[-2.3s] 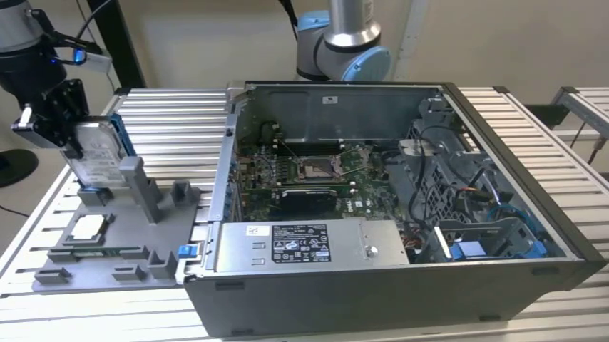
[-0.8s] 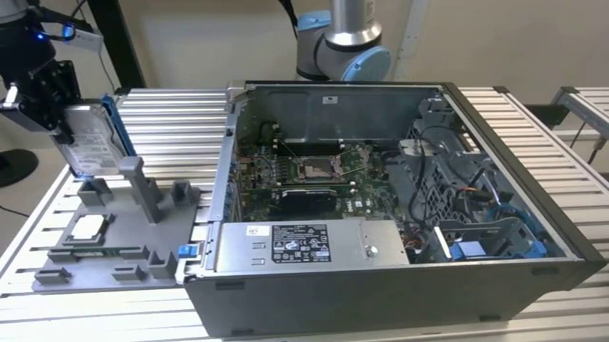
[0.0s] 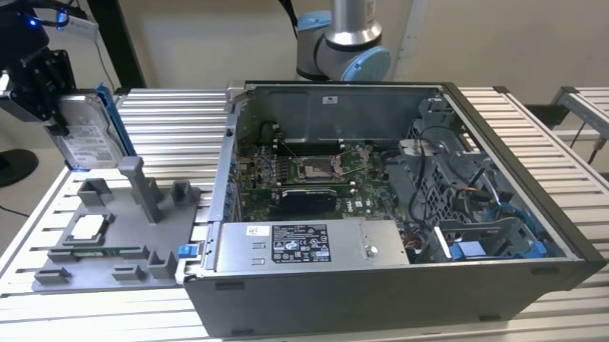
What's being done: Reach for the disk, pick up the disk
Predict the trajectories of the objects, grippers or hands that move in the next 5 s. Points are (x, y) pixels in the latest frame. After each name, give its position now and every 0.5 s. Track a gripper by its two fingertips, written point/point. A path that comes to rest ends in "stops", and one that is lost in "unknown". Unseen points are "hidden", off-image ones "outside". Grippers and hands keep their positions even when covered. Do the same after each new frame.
hard disk in blue caddy: (91, 130) (89, 125) (87, 121) (84, 116) (82, 111) (79, 106) (76, 100) (73, 94) (70, 88) (67, 81) (64, 75)
gripper: (66, 128)/(66, 128) (64, 123)/(64, 123) (61, 119)/(61, 119) (59, 115)/(59, 115) (56, 110)/(56, 110) (52, 104)/(52, 104) (49, 98)/(49, 98) (45, 92)/(45, 92) (42, 86)/(42, 86) (38, 80)/(38, 80) (35, 74)/(35, 74)

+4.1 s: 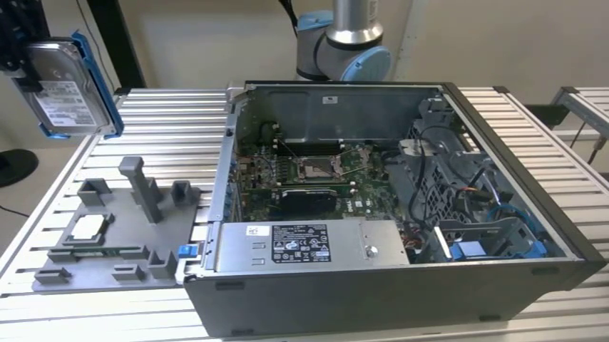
hard disk in blue caddy: (69, 86) (66, 80) (63, 74) (59, 68) (56, 61) (51, 54) (47, 47) (43, 39) (39, 30) stops
gripper: (41, 85)/(41, 85) (38, 79)/(38, 79) (34, 72)/(34, 72) (31, 67)/(31, 67) (27, 61)/(27, 61) (23, 53)/(23, 53) (18, 44)/(18, 44) (12, 35)/(12, 35) (8, 27)/(8, 27) stops

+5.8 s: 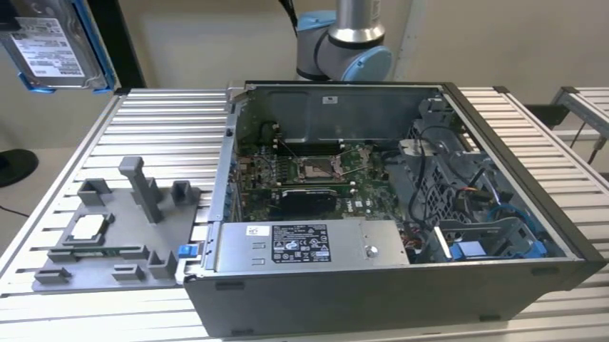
hard disk in blue caddy: (50, 28) (66, 28) (80, 28) (98, 28) (115, 28) (133, 28) (150, 28) (168, 28) (186, 28) (198, 28) (217, 28)
gripper: (22, 25)/(22, 25) (39, 25)/(39, 25) (55, 25)/(55, 25) (74, 25)/(74, 25) (94, 25)/(94, 25) (113, 25)/(113, 25) (133, 26)/(133, 26) (152, 26)/(152, 26) (172, 26)/(172, 26) (191, 26)/(191, 26) (209, 26)/(209, 26)

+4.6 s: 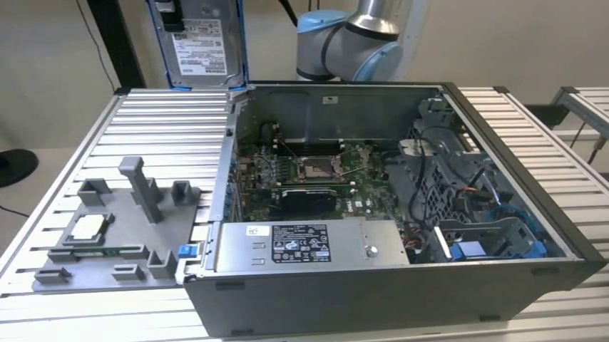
hard disk in blue caddy: (200, 28) (222, 28) (242, 28) (259, 28) (275, 28) (292, 28) (312, 28) (329, 28) (346, 28) (363, 28) (380, 28)
gripper: (194, 26)/(194, 26) (213, 26)/(213, 26) (231, 27)/(231, 27) (249, 27)/(249, 27) (267, 27)/(267, 27) (285, 27)/(285, 27) (302, 28)/(302, 28) (319, 28)/(319, 28) (336, 28)/(336, 28) (353, 28)/(353, 28) (369, 29)/(369, 29)

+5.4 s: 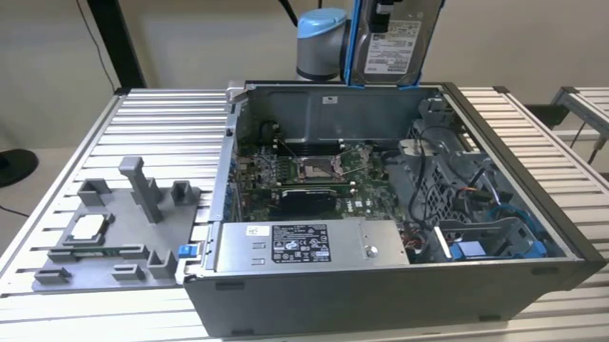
hard disk in blue caddy: (393, 28) (408, 28) (422, 28) (432, 28) (441, 28) (445, 28) (447, 30) (449, 32) (455, 37) (463, 42) (472, 48)
gripper: (382, 29)/(382, 29) (397, 29)/(397, 29) (410, 29)/(410, 29) (424, 29)/(424, 29) (432, 29)/(432, 29) (432, 29)/(432, 29) (433, 30)/(433, 30) (436, 33)/(436, 33) (441, 38)/(441, 38) (447, 44)/(447, 44) (454, 50)/(454, 50)

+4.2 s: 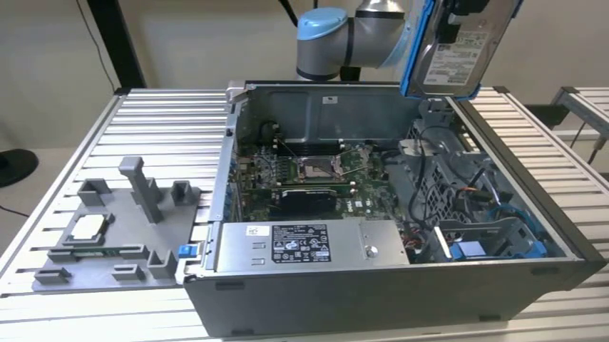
hard disk in blue caddy: (458, 39) (467, 45) (476, 51) (485, 56) (494, 62) (504, 69) (514, 76) (524, 83) (534, 91) (543, 98) (553, 106)
gripper: (444, 40)/(444, 40) (450, 46)/(450, 46) (457, 52)/(457, 52) (464, 59)/(464, 59) (472, 66)/(472, 66) (480, 74)/(480, 74) (489, 82)/(489, 82) (498, 90)/(498, 90) (508, 99)/(508, 99) (518, 109)/(518, 109) (527, 118)/(527, 118)

